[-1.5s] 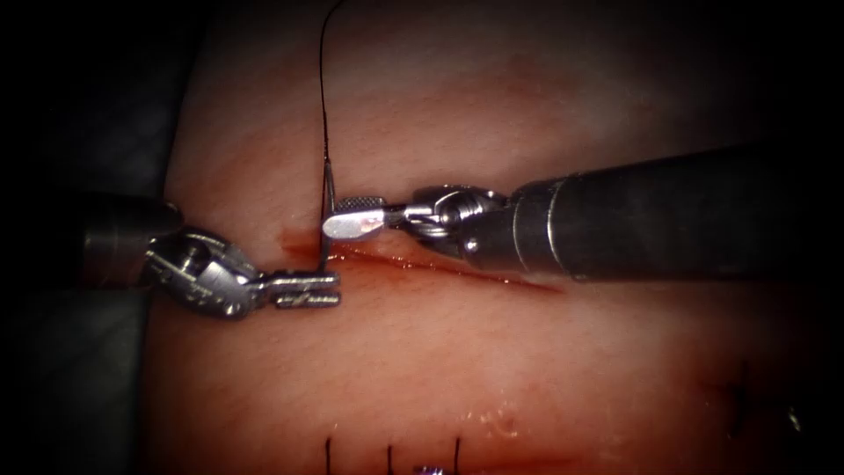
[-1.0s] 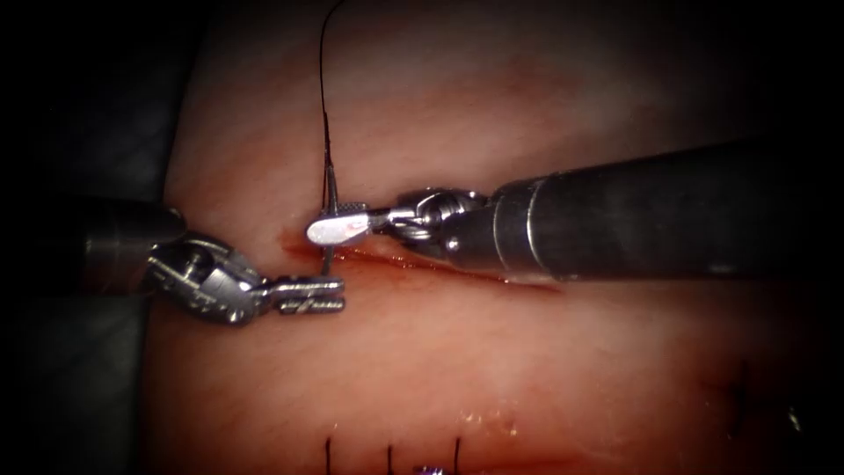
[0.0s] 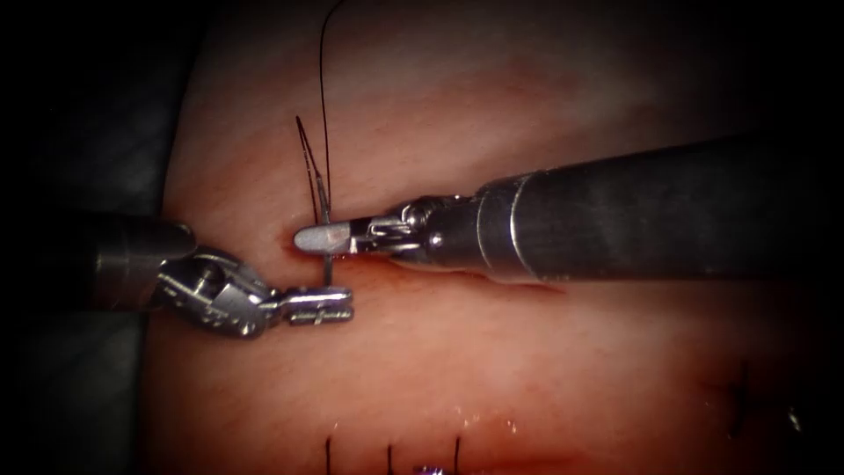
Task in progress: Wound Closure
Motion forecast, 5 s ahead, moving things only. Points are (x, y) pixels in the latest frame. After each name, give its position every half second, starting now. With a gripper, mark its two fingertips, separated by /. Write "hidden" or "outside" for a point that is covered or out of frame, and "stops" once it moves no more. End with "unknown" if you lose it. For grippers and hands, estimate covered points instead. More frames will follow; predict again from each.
curved suture needle: (327, 243) (341, 245) (354, 247) (365, 251) (363, 256) (354, 254) (342, 232) (340, 224) (334, 238) (328, 256) (329, 247)
left gripper: (351, 293)/(352, 314) (340, 279)/(341, 297) (329, 266)/(330, 279) (321, 255)/(321, 265) (323, 256)/(321, 264) (324, 258)/(319, 266) (321, 260)/(313, 273) (320, 262)/(307, 279) (320, 262)/(308, 279) (318, 258)/(312, 275) (288, 245)/(296, 273)
right gripper: (297, 235)/(294, 241) (311, 229)/(309, 237) (325, 223)/(323, 232) (336, 218)/(335, 229) (335, 222)/(334, 232) (326, 213)/(325, 225) (316, 185)/(314, 198) (324, 168)/(318, 184) (319, 178)/(314, 197) (314, 205)/(306, 223) (317, 197)/(308, 215)

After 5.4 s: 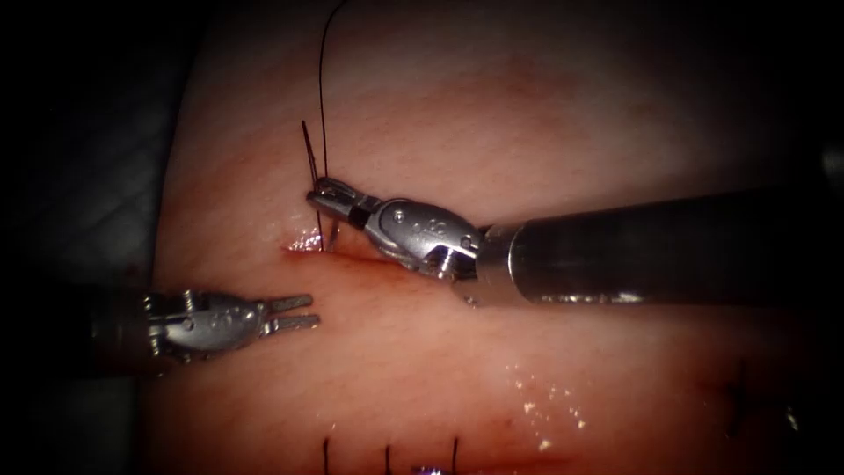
curved suture needle: (331, 239) (328, 236) (328, 230) (327, 229) (325, 229) (323, 230) (319, 240) (308, 256) (300, 263) (316, 247) (326, 237)
black suture thread: (318, 135) (316, 133) (316, 132) (316, 133) (315, 135) (314, 137) (314, 145) (310, 156) (305, 160) (311, 149) (314, 142)
left gripper: (313, 300)/(319, 321) (313, 310)/(316, 327) (314, 312)/(316, 325) (314, 314)/(316, 325) (314, 316)/(316, 326) (314, 318)/(315, 327) (316, 323)/(317, 333) (315, 324)/(316, 334) (307, 314)/(308, 329) (296, 298)/(296, 322) (290, 276)/(288, 307)
right gripper: (318, 182)/(309, 198) (310, 179)/(303, 194) (310, 172)/(304, 186) (307, 175)/(303, 188) (304, 181)/(300, 192) (301, 187)/(298, 197) (295, 201)/(293, 210) (284, 229)/(283, 237) (289, 250)/(288, 262) (333, 231)/(328, 254) (383, 217)/(377, 248)

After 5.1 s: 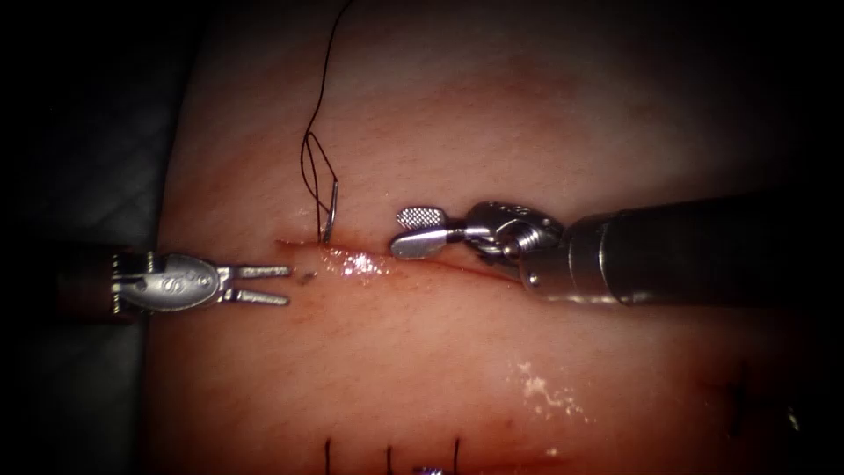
curved suture needle: (326, 237) (328, 238) (317, 252) (298, 274) (279, 296) (271, 303) (263, 298) (249, 292) (234, 305) (219, 326) (203, 348)
black suture thread: (314, 142) (314, 143) (314, 155) (314, 175) (314, 194) (312, 176) (308, 157) (305, 151) (307, 165) (310, 190) (313, 215)
left gripper: (290, 270)/(287, 302) (317, 267)/(313, 299) (321, 270)/(315, 298) (308, 277)/(303, 297) (295, 285)/(290, 296) (276, 303)/(269, 321) (249, 328)/(243, 354) (226, 345)/(223, 374) (212, 361)/(211, 390) (201, 382)/(199, 410) (190, 403)/(188, 429)
right gripper: (396, 216)/(389, 248) (396, 224)/(387, 257) (392, 229)/(382, 261) (386, 232)/(375, 264) (380, 236)/(368, 266) (370, 240)/(362, 277) (340, 247)/(334, 297) (310, 254)/(301, 305) (297, 280)/(287, 326) (289, 319)/(279, 361) (281, 359)/(272, 395)

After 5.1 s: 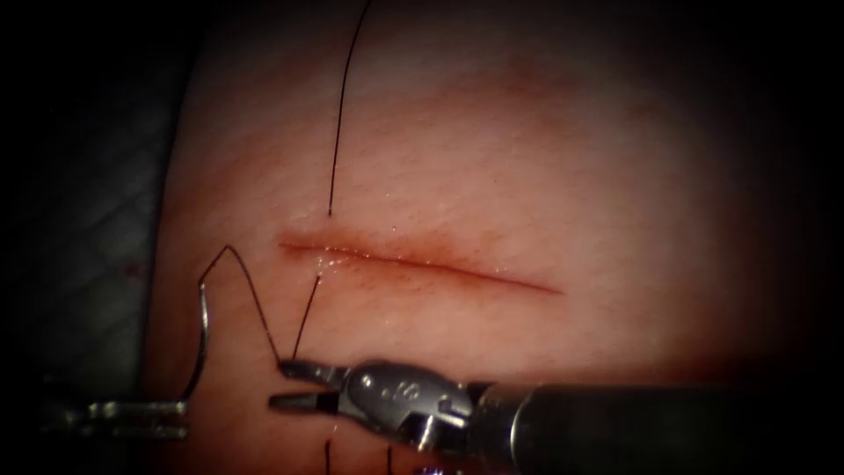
curved suture needle: (200, 352) (127, 250) (134, 246) (142, 257) (175, 307) (150, 274) (124, 240) (123, 234) (122, 227) (119, 223) (114, 225)
black suture thread: (314, 220) (285, 184) (286, 181) (289, 196) (307, 270) (293, 267) (278, 263) (276, 255) (274, 247) (274, 250) (277, 270)
left gripper: (187, 408)/(186, 433) (124, 288)/(126, 311) (133, 279)/(135, 303) (144, 292)/(147, 317) (183, 346)/(189, 371) (158, 310)/(164, 334) (133, 274)/(140, 298) (137, 267)/(143, 290) (140, 259)/(147, 281) (141, 255)/(147, 276) (136, 255)/(142, 276)
right gripper: (280, 367)/(270, 402) (308, 293)/(301, 359) (302, 259)/(294, 309) (304, 294)/(300, 305) (313, 421)/(309, 434) (318, 356)/(315, 398) (324, 292)/(322, 362) (322, 310)/(320, 356) (320, 328)/(319, 351) (321, 333)/(320, 354) (324, 319)/(325, 367)

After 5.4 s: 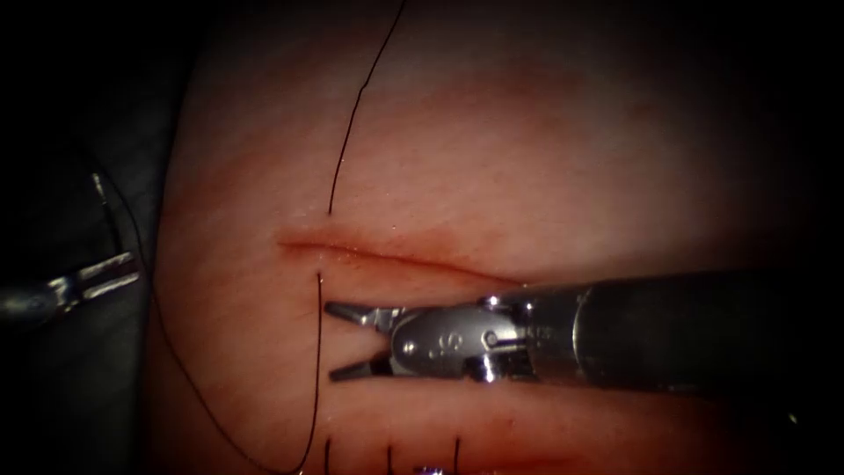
right gripper: (327, 307)/(328, 377) (329, 340)/(330, 390) (331, 372)/(332, 403) (334, 404)/(334, 416) (344, 370)/(349, 410) (355, 336)/(365, 404) (322, 286)/(330, 346) (321, 299)/(325, 333) (334, 332)/(334, 343) outside (359, 318)/(368, 381)

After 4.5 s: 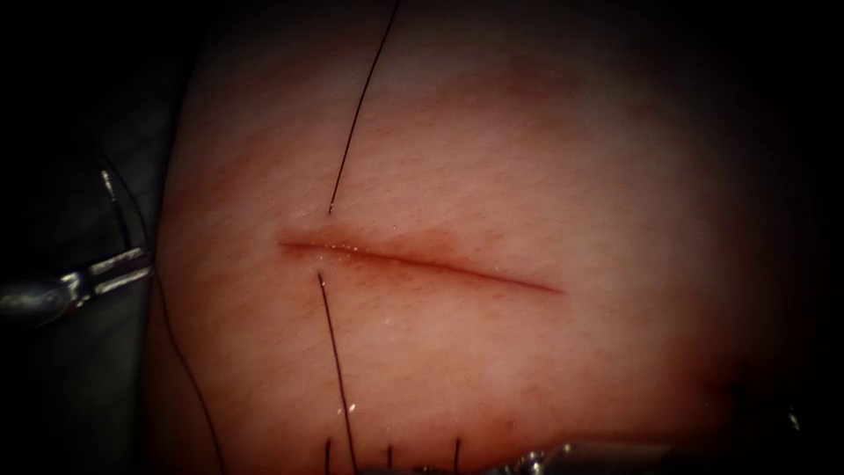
black suture thread: (282, 284) (282, 284) (282, 284) (283, 284) (285, 284) (287, 284) (305, 283) (300, 271) (284, 276) (277, 278) (277, 278)
right gripper: outside (359, 318)/(368, 381) (314, 267)/(323, 325) (317, 286)/(319, 310) (347, 381)/(348, 393) outside (373, 444)/(382, 466) (386, 360)/(395, 425) (448, 322)/(446, 396) (391, 260)/(385, 335) (322, 240)/(316, 308)

